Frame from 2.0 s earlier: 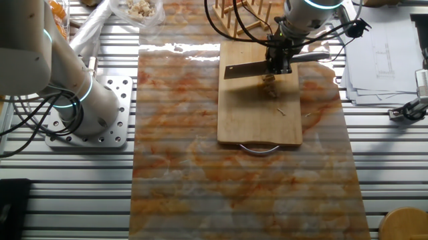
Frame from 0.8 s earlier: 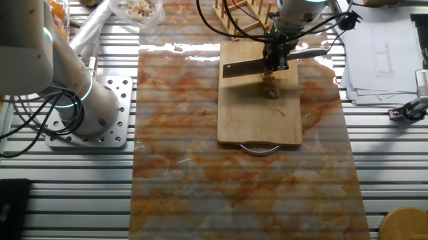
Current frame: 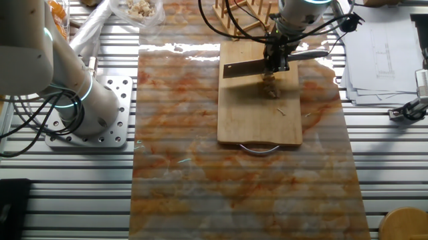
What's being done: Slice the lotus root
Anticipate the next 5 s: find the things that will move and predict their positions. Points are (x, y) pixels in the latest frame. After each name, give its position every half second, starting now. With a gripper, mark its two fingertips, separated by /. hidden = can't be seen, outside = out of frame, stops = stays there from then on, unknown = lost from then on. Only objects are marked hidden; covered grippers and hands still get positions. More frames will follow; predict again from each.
steel cleaver: (272, 63) (274, 65) (276, 67) (279, 70) (281, 72) (283, 75) (286, 77) (288, 79) (291, 82) (293, 84) (295, 87)
lotus root slice: (274, 94) (276, 98) (278, 101) (280, 105) (282, 108) (284, 112) (286, 115) (288, 119) (290, 122) (292, 126) (294, 129)
lotus root slice: (270, 89) (272, 92) (274, 95) (276, 98) (278, 101) (281, 104) (283, 107) (285, 110) (287, 113) (290, 116) (292, 119)
lotus root slice: (269, 81) (271, 83) (273, 85) (275, 87) (278, 89) (280, 91) (282, 93) (284, 95) (286, 97) (289, 100) (291, 102)
gripper: (267, 70)/(267, 70) (265, 70)/(265, 70) (264, 69)/(264, 70) (269, 67)/(269, 68) (269, 68)/(269, 68) (268, 68)/(268, 69) (267, 69)/(267, 69) (266, 70)/(266, 70) (268, 70)/(268, 70) (274, 74)/(274, 74) (288, 82)/(288, 82)

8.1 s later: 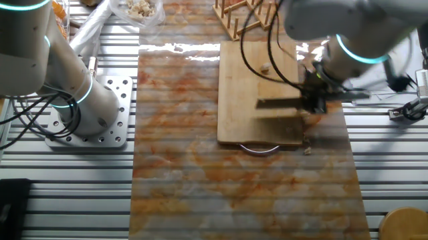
steel cleaver: (310, 101) (282, 73) (262, 54) (254, 48) (250, 47) (249, 44) (249, 39) (247, 43) (243, 50) (244, 50) (259, 23)
lotus root chunk: (265, 68) (265, 68) (259, 65) (256, 61) (254, 59) (250, 56) (245, 53) (245, 53) hidden hidden (245, 52)
gripper: (301, 105)/(301, 105) (275, 79)/(275, 80) (252, 57)/(252, 57) (245, 53)/(245, 53) (244, 56)/(244, 57) (244, 54)/(244, 54) (243, 49)/(243, 49) (242, 52)/(242, 52) (239, 56)/(239, 56) (239, 61)/(239, 61) (252, 32)/(252, 32)

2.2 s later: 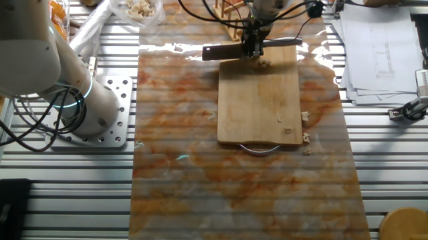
steel cleaver: (249, 48) (249, 42) (248, 41) (246, 45) (243, 51) (248, 43) (265, 9) (276, 2) (279, 0) (273, 0) (262, 0)
lotus root chunk: (253, 59) (248, 55) (245, 53) (245, 53) hidden hidden (245, 52) stops
gripper: (245, 57)/(245, 57) (245, 49)/(245, 49) (244, 50)/(244, 51) (241, 52)/(241, 53) (237, 61)/(237, 62) (242, 52)/(242, 52) (260, 19)/(260, 19) (273, 3)/(273, 3) (273, 2)/(273, 2) outside/(272, 0) outside

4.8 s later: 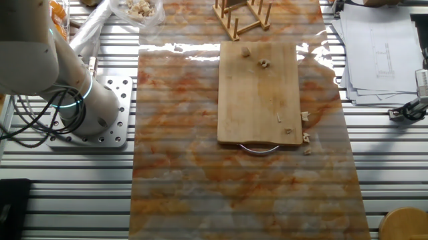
steel cleaver: (264, 0) (259, 0) (257, 0) (257, 1) (256, 6) (255, 10) (254, 12) stops
gripper: outside outside (256, 0)/(256, 1) (255, 8)/(255, 8) (251, 16)/(252, 16) (251, 20)/(251, 20) (250, 21)/(252, 22) (247, 13)/(254, 20) outside/(248, 7) (241, 18)/(242, 20) (247, 44)/(247, 44)

